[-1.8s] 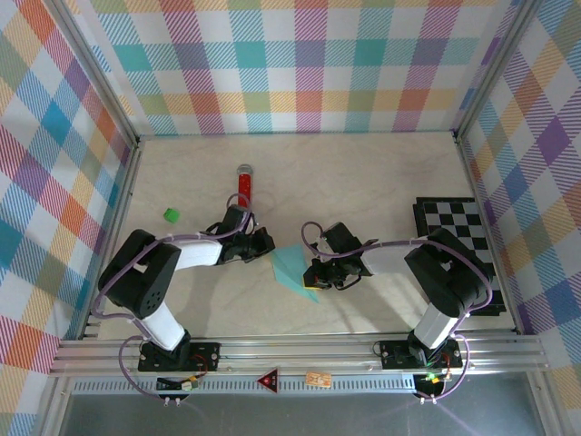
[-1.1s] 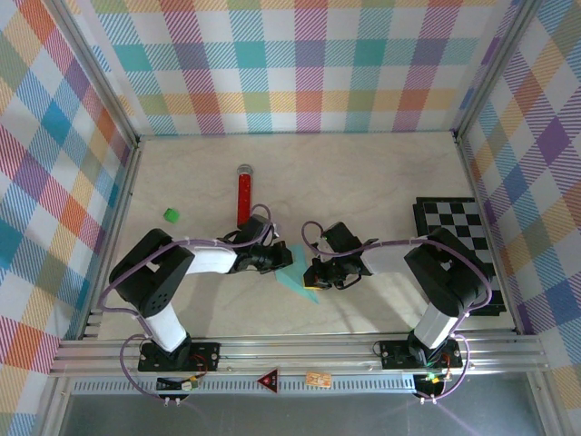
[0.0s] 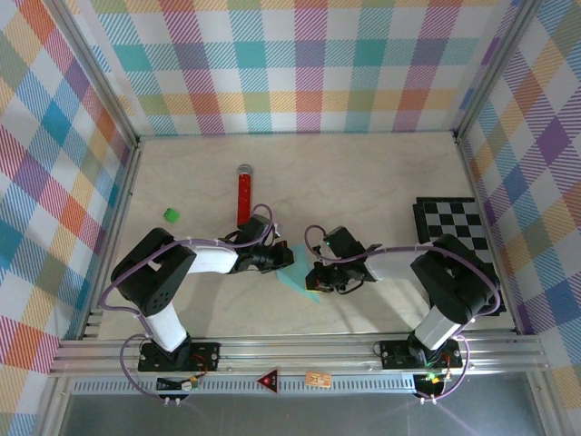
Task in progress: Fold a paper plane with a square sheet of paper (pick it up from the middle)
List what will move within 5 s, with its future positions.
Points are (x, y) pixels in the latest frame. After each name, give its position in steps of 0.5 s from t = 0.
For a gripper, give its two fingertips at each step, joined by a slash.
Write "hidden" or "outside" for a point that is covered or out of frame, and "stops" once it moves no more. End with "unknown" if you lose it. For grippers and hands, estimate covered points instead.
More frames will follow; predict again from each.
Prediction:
light blue folded paper: (294, 270) (294, 270) (295, 270) (295, 269) (295, 269) (300, 275) (303, 279) stops
robot's left gripper: (292, 260)/(292, 260) (292, 260)/(292, 260) (292, 260)/(292, 260) (292, 259)/(293, 259) (293, 259)/(293, 259) (295, 254)/(298, 253) (300, 270)/(301, 270) (287, 258)/(288, 258) (292, 253)/(294, 253) (298, 267)/(298, 267) (299, 266)/(299, 266)
robot's right gripper: (307, 289)/(307, 289) (311, 290)/(312, 290) (310, 297)/(312, 297) (322, 299)/(323, 299) (298, 278)/(299, 278) (312, 293)/(312, 293) (311, 293)/(312, 293) (311, 293)/(312, 293) (311, 293)/(311, 293) (307, 286)/(308, 286) (309, 291)/(312, 291)

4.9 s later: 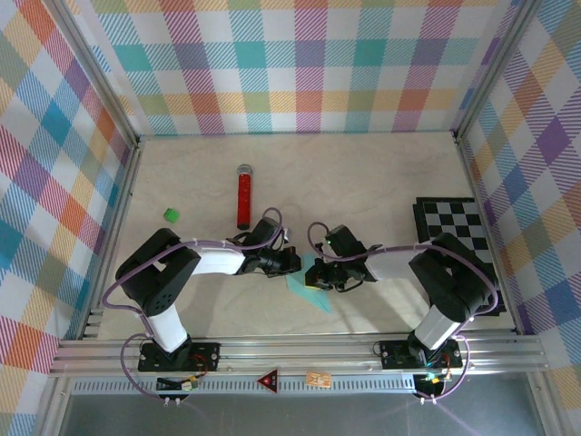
robot's left gripper: (299, 267)/(299, 267) (299, 264)/(300, 264) (299, 263)/(300, 263) (298, 258)/(300, 258) (300, 269)/(302, 268) (282, 247)/(283, 246) (300, 256)/(301, 255) (298, 259)/(298, 259) stops
robot's right gripper: (306, 285)/(307, 285) (332, 314)/(333, 315) (318, 288)/(319, 288) (309, 289)/(309, 289) (308, 288)/(309, 288) (309, 289)/(309, 289) (308, 289)/(310, 289) (310, 285)/(316, 286) (324, 305)/(336, 311) (321, 308)/(331, 314) (319, 303)/(329, 308)

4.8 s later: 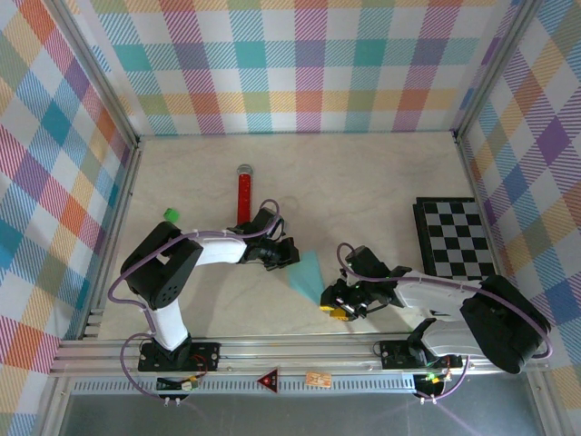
light blue folded paper: (307, 277) (307, 276) (306, 273) (311, 256) (317, 238) (300, 253) (300, 255) (299, 254) (308, 254) stops
robot's left gripper: (298, 261)/(298, 261) (298, 261)/(298, 261) (293, 253)/(297, 251) (252, 236)/(262, 232) (212, 239)/(224, 231) (208, 244)/(220, 236) (221, 240)/(231, 232) (226, 240)/(235, 231) (238, 244)/(245, 238) (275, 238)/(280, 235) (301, 241)/(304, 239)
robot's right gripper: (321, 308)/(331, 313) (317, 297)/(324, 301) (321, 296)/(322, 296) (329, 259)/(330, 259) (337, 260)/(338, 259) (305, 279)/(310, 273) (307, 262)/(314, 261) (302, 270)/(306, 271) (299, 267)/(304, 271) (309, 248)/(312, 250) (334, 251)/(337, 253)

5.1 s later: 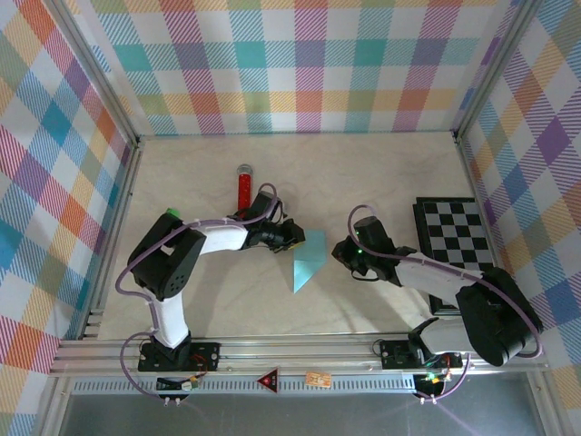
robot's left gripper: (302, 241)/(305, 240) (303, 248)/(305, 246) (304, 248)/(306, 247) (303, 249)/(305, 248) (304, 249)/(306, 248) (302, 247)/(306, 246) (298, 244)/(305, 242) (304, 269)/(314, 277) (302, 272)/(310, 280) (301, 270)/(307, 275) (300, 269)/(306, 275)
robot's right gripper: (335, 253)/(338, 255) (323, 256)/(328, 262) (313, 247)/(319, 252) (315, 243)/(319, 247) (315, 246)/(318, 248) (315, 246)/(315, 246) (325, 250)/(325, 251) (327, 245)/(327, 246) stops

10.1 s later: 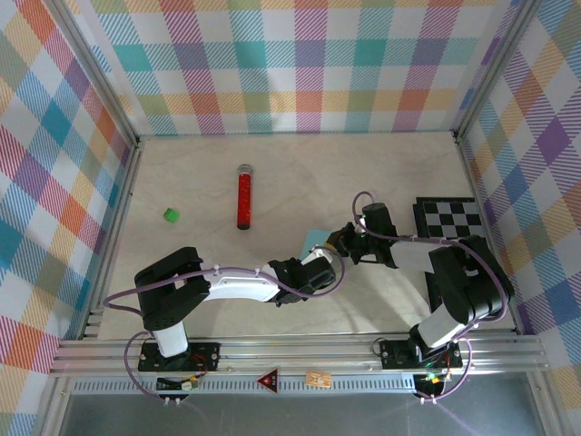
light blue folded paper: (315, 253) (321, 257) (327, 260) (331, 263) (334, 263) (339, 262) stops
robot's left gripper: (301, 268)/(306, 273) (302, 270)/(305, 272) (309, 280)/(310, 280) (315, 283)/(316, 284) (319, 284)/(320, 285) (326, 282)/(328, 283) stops
robot's right gripper: (327, 243)/(327, 244) (328, 239)/(332, 244) (354, 235)/(365, 245) (364, 249)/(375, 259) (362, 250)/(373, 260) (351, 259)/(354, 261) (340, 263)/(342, 264) (341, 256)/(343, 258) stops

